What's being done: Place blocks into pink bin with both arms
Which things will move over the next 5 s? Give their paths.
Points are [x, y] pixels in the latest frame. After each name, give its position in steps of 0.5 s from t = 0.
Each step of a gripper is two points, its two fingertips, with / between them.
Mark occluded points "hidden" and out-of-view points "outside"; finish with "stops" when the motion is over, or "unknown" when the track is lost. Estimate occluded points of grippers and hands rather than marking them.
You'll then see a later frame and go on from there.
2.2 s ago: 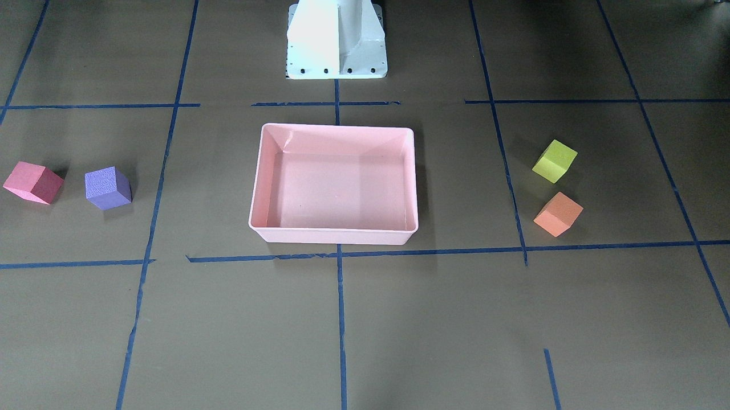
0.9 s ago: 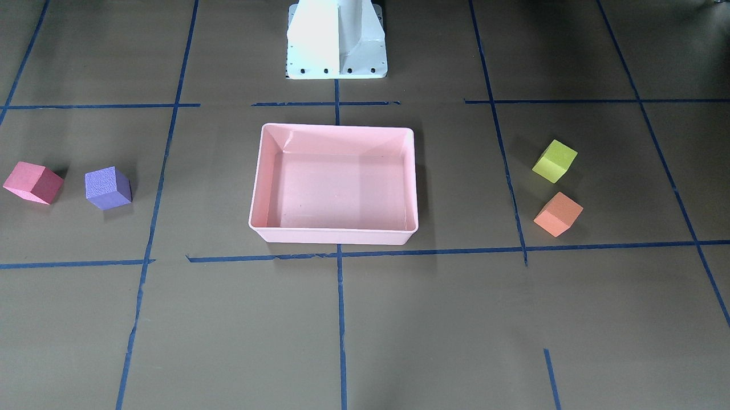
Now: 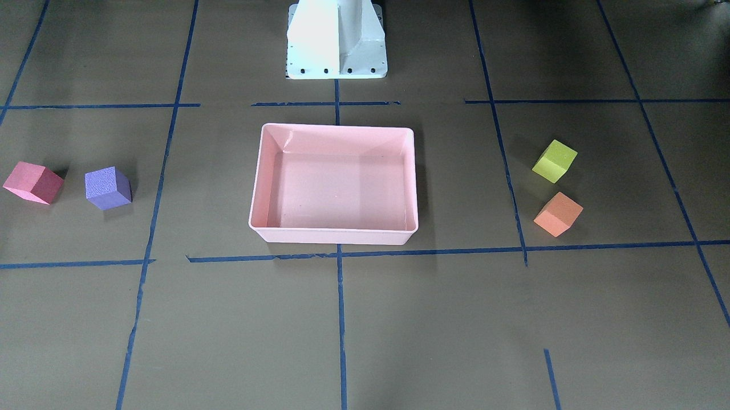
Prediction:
pink-red block: [33, 183] [33, 183] [33, 183] [33, 183] [33, 183] [33, 183] [42, 177] [54, 170] [71, 163] [152, 155] [233, 147]
robot's left gripper: outside outside outside outside outside outside outside outside outside/[713, 78] [695, 112]/[661, 103] [649, 148]/[609, 133]
robot's right gripper: outside [27, 135]/outside [35, 143]/outside [26, 154]/outside [26, 160]/outside [31, 161]/[3, 195] [40, 164]/[14, 197] [49, 167]/[30, 190] [77, 151]/[54, 171] [157, 140]/[130, 155] [271, 131]/[243, 139]

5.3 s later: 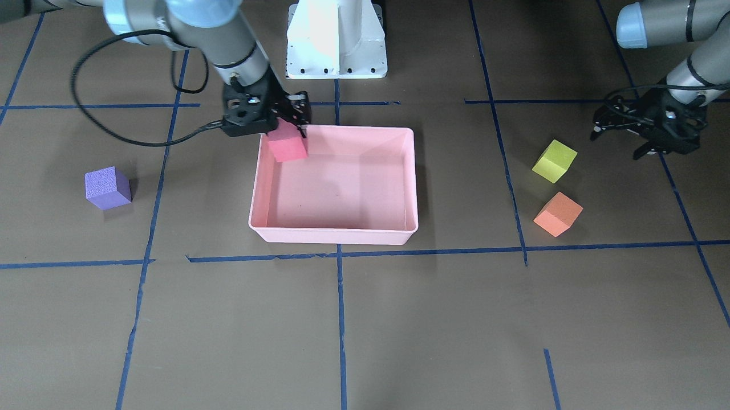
pink-red block: [286, 141] [315, 164] stops
purple block: [108, 188] [108, 188] [108, 188] [108, 188] [108, 188] [108, 188] [108, 188] [108, 188] [108, 188] [121, 184] [154, 174]
yellow block: [554, 161] [554, 161] [554, 161] [554, 161] [552, 162] [501, 160] [442, 158] [388, 156] [372, 160] [362, 162] [360, 164]
robot's left gripper: [626, 157]/[586, 139] [598, 164]/[561, 144] [585, 164]/[550, 145] [576, 165]/[543, 146] [566, 168]/[541, 154] [524, 162]/[504, 152] [454, 153]/[431, 143] [400, 159]/[376, 151] [377, 163]/[354, 157] [371, 161]/[349, 156] [375, 160]/[339, 150]
robot's right gripper: [314, 139]/[286, 141] [336, 151]/[304, 150] [341, 147]/[302, 146] [339, 145]/[298, 144] [274, 141]/[233, 140] [167, 146]/[122, 147] [115, 156]/[69, 162] [114, 168]/[69, 178] [126, 178]/[83, 190] [137, 181]/[96, 192] [141, 184]/[115, 193]

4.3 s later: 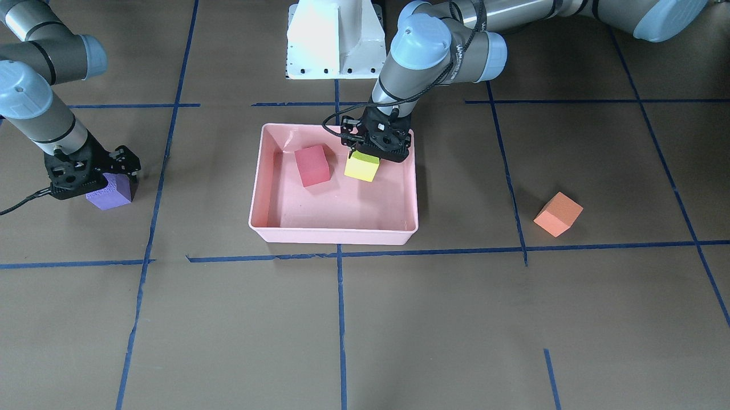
purple block: [108, 188] [141, 178] [173, 168] [206, 158] [280, 169] [295, 183] [300, 197] stops
orange block: [558, 214] [558, 214] [558, 214] [558, 214] [558, 214] [558, 214] [558, 214] [558, 214] [558, 214] [555, 214] [514, 203]
robot's left gripper: [372, 163]/[350, 158] [372, 162]/[347, 155] [373, 151]/[333, 138] [416, 152]/[373, 136] [495, 171]/[454, 150] [549, 186]/[509, 162] [576, 208]/[537, 183] [585, 224]/[547, 200] [582, 227]/[545, 205] [570, 223]/[536, 202] [555, 221]/[529, 205]
robot's right gripper: [135, 180]/[93, 192] [140, 185]/[109, 194] [146, 173]/[119, 182] [221, 154]/[193, 161] [306, 169]/[279, 169] [318, 190]/[292, 188] [323, 194]/[286, 191] [311, 168]/[269, 168] [295, 155]/[253, 156] [286, 150]/[243, 151] [265, 142]/[222, 143]

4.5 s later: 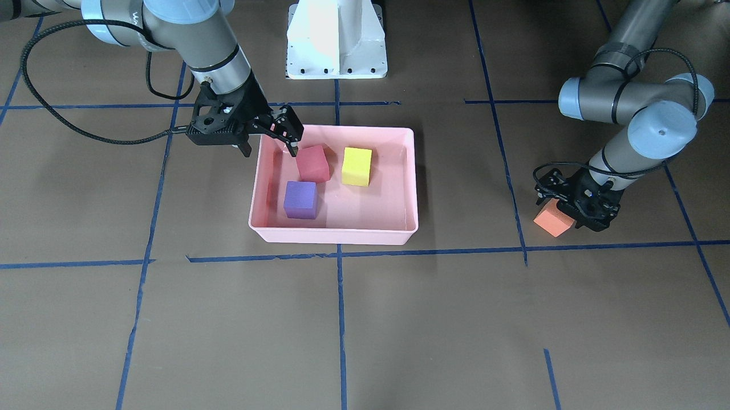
orange block: [558, 214] [516, 204] [474, 193] [436, 187] [408, 194] [381, 201] [358, 206] stops
robot's left gripper: [571, 223]/[536, 202] [557, 221]/[531, 204] [497, 208]/[474, 196] [410, 186]/[385, 176] [374, 194]/[350, 187] [371, 205]/[346, 200] [375, 203]/[340, 194] [375, 188]/[334, 174] [426, 158]/[386, 141] [563, 151]/[522, 132] [722, 146]/[675, 127]
robot's right gripper: [288, 150]/[245, 151] [267, 143]/[224, 144] [216, 130]/[173, 133] [172, 128]/[127, 132] [166, 129]/[121, 133] [166, 130]/[121, 133] [165, 130]/[121, 134] [157, 130]/[112, 133] [93, 119]/[46, 125] [7, 108]/outside outside

